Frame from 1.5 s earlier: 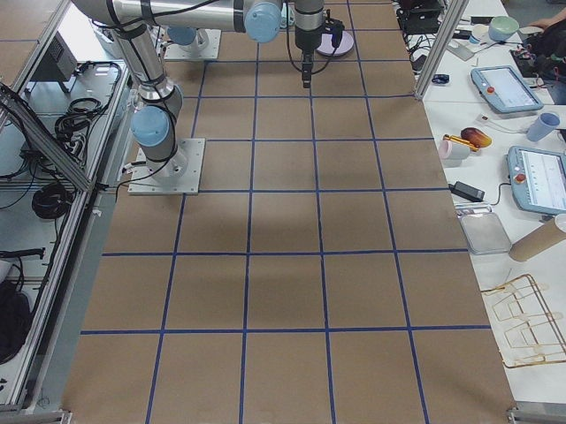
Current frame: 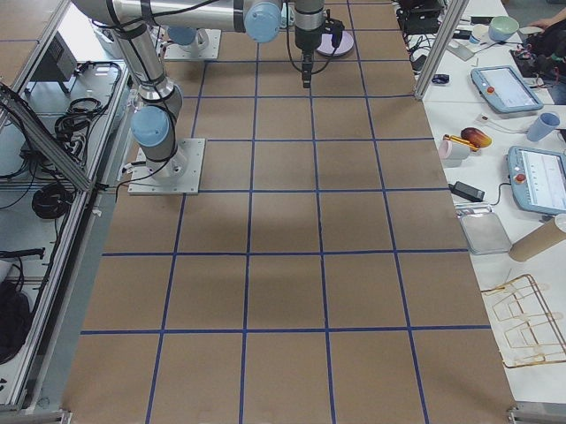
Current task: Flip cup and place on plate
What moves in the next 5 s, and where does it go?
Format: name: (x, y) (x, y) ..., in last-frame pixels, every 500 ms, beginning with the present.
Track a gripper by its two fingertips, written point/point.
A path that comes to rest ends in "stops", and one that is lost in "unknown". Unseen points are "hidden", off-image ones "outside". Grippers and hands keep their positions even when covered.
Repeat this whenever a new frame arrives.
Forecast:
robot's left gripper: outside outside outside outside outside outside outside outside outside outside (278, 0)/outside

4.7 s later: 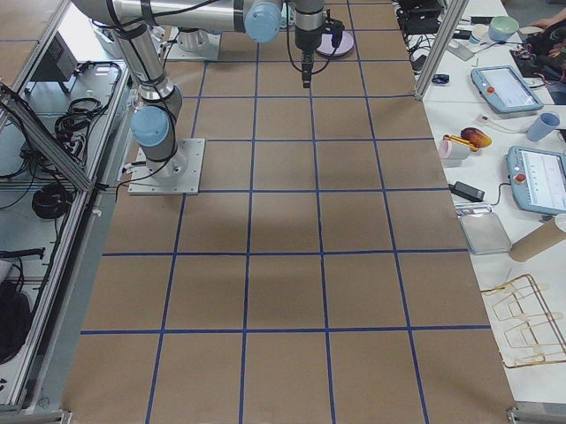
robot's left gripper: outside (278, 2)/outside (278, 6)/outside (276, 11)/(277, 0) (275, 16)/(276, 4) (275, 17)/(276, 6) (276, 17)/(276, 9) stops

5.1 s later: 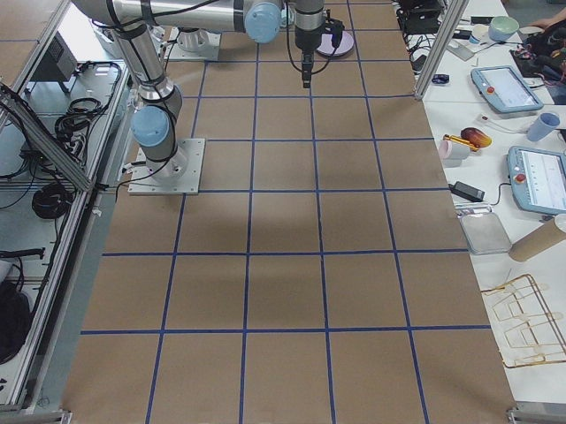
light blue cup: (284, 18) (286, 14) (287, 11) (289, 7) (303, 7) (317, 6) (328, 8) (335, 13) (337, 19) (336, 28) (331, 37)
robot's left gripper: (277, 13)/(277, 12) (278, 11)/(278, 10) (281, 8)/(281, 7) (286, 1)/(287, 0) outside (304, 4)/(304, 4) (313, 17)/(313, 17) (321, 24)/(320, 25) (324, 30)/(324, 31) (324, 35)/(323, 36) (321, 40)/(320, 41)

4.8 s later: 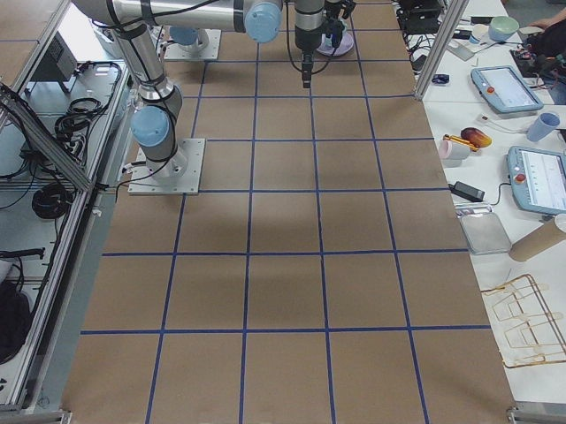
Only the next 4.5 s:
robot's left gripper: (322, 38)/(322, 39) (320, 41)/(319, 42) (320, 41)/(319, 43) (323, 35)/(316, 44) (325, 26)/(318, 37) (328, 10)/(320, 22) outside/(315, 5) outside outside outside

